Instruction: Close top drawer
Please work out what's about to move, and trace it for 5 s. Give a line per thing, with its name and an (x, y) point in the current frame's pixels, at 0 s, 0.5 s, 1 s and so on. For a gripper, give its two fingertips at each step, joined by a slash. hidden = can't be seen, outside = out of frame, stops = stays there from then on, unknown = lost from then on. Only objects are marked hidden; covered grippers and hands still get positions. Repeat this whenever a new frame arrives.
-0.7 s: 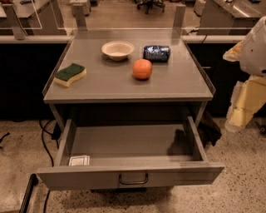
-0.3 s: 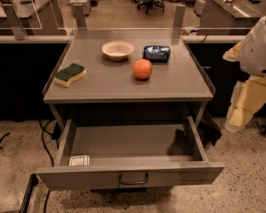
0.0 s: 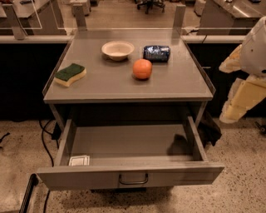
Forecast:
robot gripper: (220, 69)/(224, 120) (221, 88)/(222, 105) (220, 106)/(221, 112) (219, 124)/(220, 129) (218, 141)/(219, 145) (220, 159)/(222, 164) (211, 181)/(212, 185) (204, 194)/(205, 199) (198, 192)/(199, 197) (188, 189)/(189, 194) (178, 183)/(179, 188)

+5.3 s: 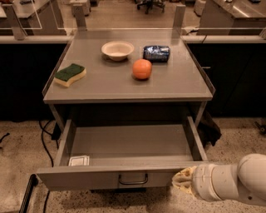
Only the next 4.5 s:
gray top drawer: (131, 151) (131, 148) (131, 143) (131, 137) (130, 130) (130, 123) (130, 123) (130, 121) stops
robot gripper: (173, 179)/(173, 184) (170, 173)/(170, 178) (168, 167)/(168, 171) (165, 156)/(165, 161) (163, 146)/(163, 150) (158, 137)/(157, 141) (157, 136)/(157, 140) (157, 134)/(156, 138) (156, 133)/(155, 137) (154, 135)/(154, 138)

